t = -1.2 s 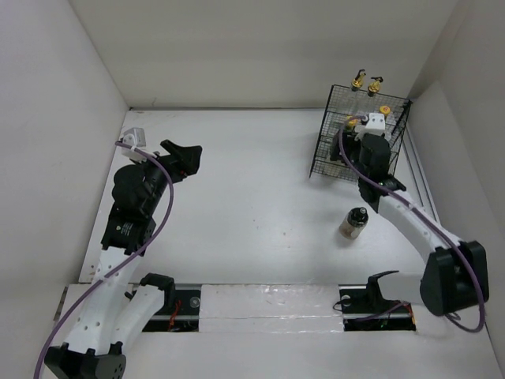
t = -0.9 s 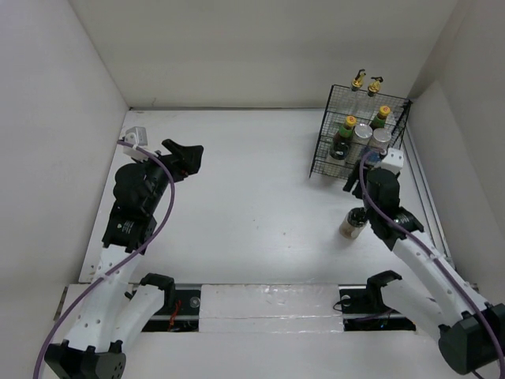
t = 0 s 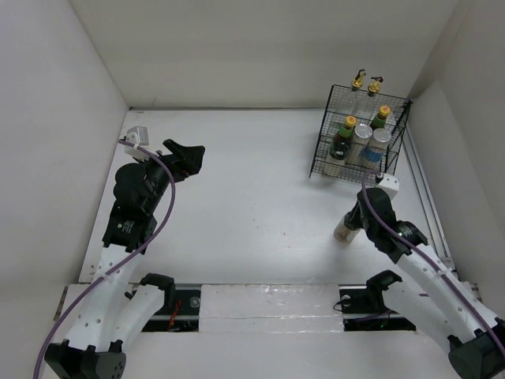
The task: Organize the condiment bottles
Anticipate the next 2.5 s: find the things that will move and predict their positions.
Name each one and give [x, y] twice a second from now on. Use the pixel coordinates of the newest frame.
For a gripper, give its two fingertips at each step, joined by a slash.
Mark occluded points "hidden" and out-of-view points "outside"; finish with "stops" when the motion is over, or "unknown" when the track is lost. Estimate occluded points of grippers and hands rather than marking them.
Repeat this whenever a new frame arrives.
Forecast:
black-capped spice jar: [348, 227] [361, 186] [371, 158] [371, 162] [368, 167] hidden
robot's right gripper: [354, 210]/[361, 212] [366, 164]/[374, 166] [385, 136]/[392, 139] [373, 149]/[380, 152] [370, 130]/[396, 141] [295, 155]/[316, 137]

